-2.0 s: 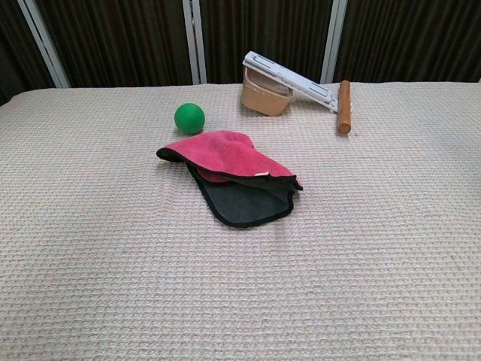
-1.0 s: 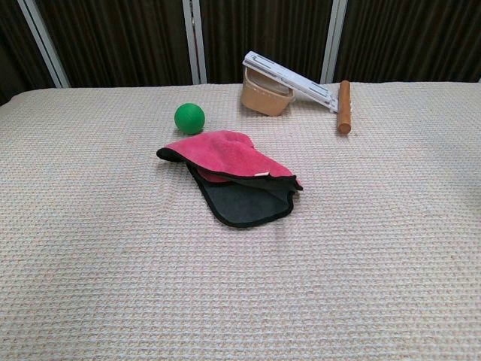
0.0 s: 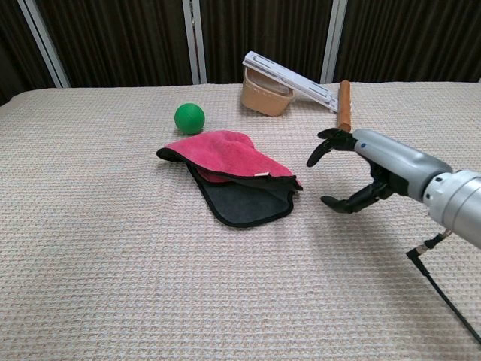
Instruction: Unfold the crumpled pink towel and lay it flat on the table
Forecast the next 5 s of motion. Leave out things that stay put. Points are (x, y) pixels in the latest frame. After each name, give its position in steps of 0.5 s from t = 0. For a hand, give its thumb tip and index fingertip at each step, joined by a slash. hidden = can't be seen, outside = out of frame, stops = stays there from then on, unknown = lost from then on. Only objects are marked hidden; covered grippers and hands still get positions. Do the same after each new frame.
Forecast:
pink towel with black trim: (233, 174) (233, 174) (234, 175) (238, 171) (254, 160) (264, 139) (266, 128) (267, 125) (268, 123) (269, 124) (276, 126)
left robot hand: outside outside outside outside outside (10, 163)/(15, 93) (107, 168)/(109, 97) (167, 179)/(165, 97) (214, 182)/(211, 95) (228, 184)/(226, 103) (217, 152)/(210, 83)
right robot hand: (321, 199)/(308, 165) (281, 196)/(277, 175) (281, 194)/(283, 187) (289, 177)/(293, 170) (312, 121)/(317, 113) (322, 53)/(330, 46) (317, 27)/(327, 20) (311, 20)/(322, 13) (313, 17)/(324, 10) (316, 20)/(327, 13) (321, 23)/(331, 16)

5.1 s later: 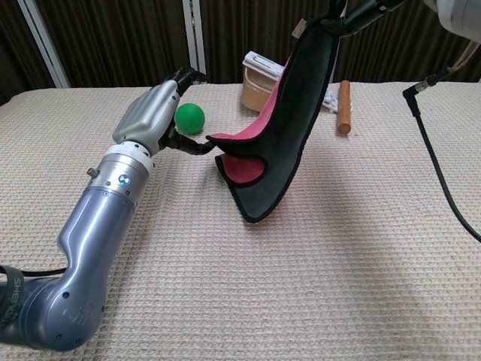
pink towel with black trim: (278, 126) (279, 127) (282, 123) (277, 101) (265, 71) (275, 64) (289, 106) (287, 157) (283, 182) (285, 197) (289, 218)
left robot hand: (214, 144)/(206, 78) (209, 138)/(207, 122) (205, 122)/(201, 115) (198, 68)/(192, 59) outside outside (193, 64)/(187, 57) (180, 155)/(170, 149) (177, 195)/(165, 191) (184, 223)/(172, 219) (197, 258)/(193, 240)
right robot hand: (322, 24)/(332, 17) (327, 26)/(337, 18) (338, 28)/(348, 20) (357, 13)/(367, 8) (364, 1)/(374, 0) outside (403, 77)/(411, 70) (413, 161)/(421, 154) (423, 200)/(434, 194) (436, 226)/(447, 221) (445, 250)/(438, 226)

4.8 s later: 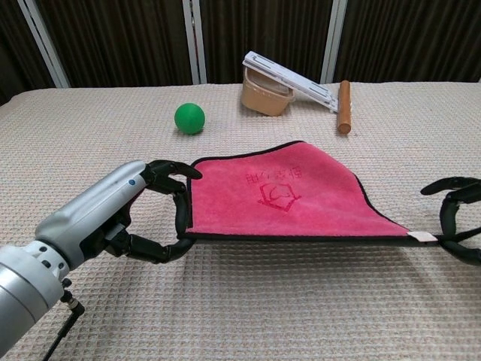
pink towel with black trim: (286, 205) (293, 237) stops
left robot hand: (192, 240)/(182, 235) (204, 286)/(209, 247) (168, 281)/(191, 208) (157, 204)/(186, 167) (240, 160)/(261, 132) (286, 180)/(302, 156) (294, 187)/(308, 163) (310, 189)/(323, 164) (314, 187)/(326, 162) (311, 180)/(320, 153) (275, 171)/(284, 124)
right robot hand: (439, 241)/(449, 236) (455, 263)/(422, 211) (475, 256)/(465, 188) (479, 222)/(475, 156) outside outside outside outside outside outside outside

